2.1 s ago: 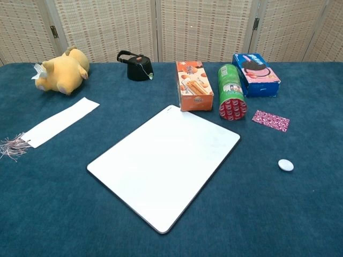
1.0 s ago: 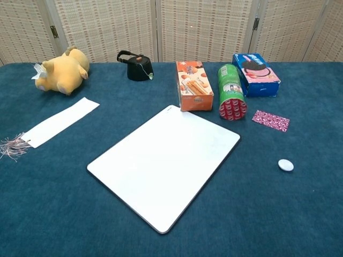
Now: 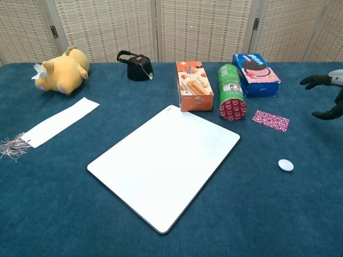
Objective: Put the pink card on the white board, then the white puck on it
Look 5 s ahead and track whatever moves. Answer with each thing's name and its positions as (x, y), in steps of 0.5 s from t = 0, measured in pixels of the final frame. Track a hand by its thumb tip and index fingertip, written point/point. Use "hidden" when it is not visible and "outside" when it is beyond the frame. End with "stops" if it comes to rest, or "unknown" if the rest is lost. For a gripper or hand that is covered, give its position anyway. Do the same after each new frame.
five-fingered robot hand: (313, 114)/(301, 83) (287, 123)/(277, 100) (263, 117)/(265, 108) (256, 118)/(260, 111) (248, 123)/(250, 114) (258, 116)/(261, 107) (260, 120)/(265, 109) (257, 129)/(261, 115) (258, 135)/(261, 116) (262, 135)/(264, 115) (263, 134)/(264, 117)

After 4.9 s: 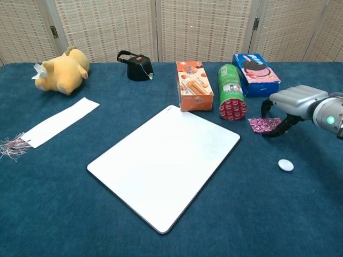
pink patterned card: (267, 125) (269, 127) (268, 126) (248, 123) (211, 140) (195, 148) stops
five-fingered robot hand: (263, 134)/(264, 117) (263, 134)/(266, 118) (264, 134)/(264, 117) (246, 131)/(244, 113) (203, 150)/(195, 124) (191, 149)/(173, 112) (251, 143)/(238, 115) (290, 161)/(283, 139) (291, 175)/(287, 155) (287, 174)/(287, 158) (283, 173)/(284, 158)

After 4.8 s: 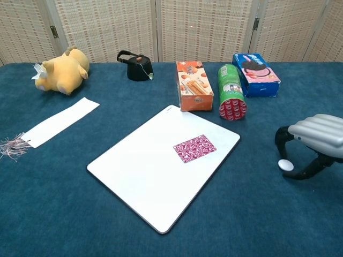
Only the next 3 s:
white round puck: (286, 165) (286, 165) (249, 153) (217, 145) (201, 145) stops
five-fingered robot hand: (284, 174)/(285, 158) (281, 172)/(284, 159) (246, 160)/(247, 147) (214, 153)/(215, 139) (199, 150)/(199, 137) (206, 132)/(195, 105) (275, 103)/(259, 56)

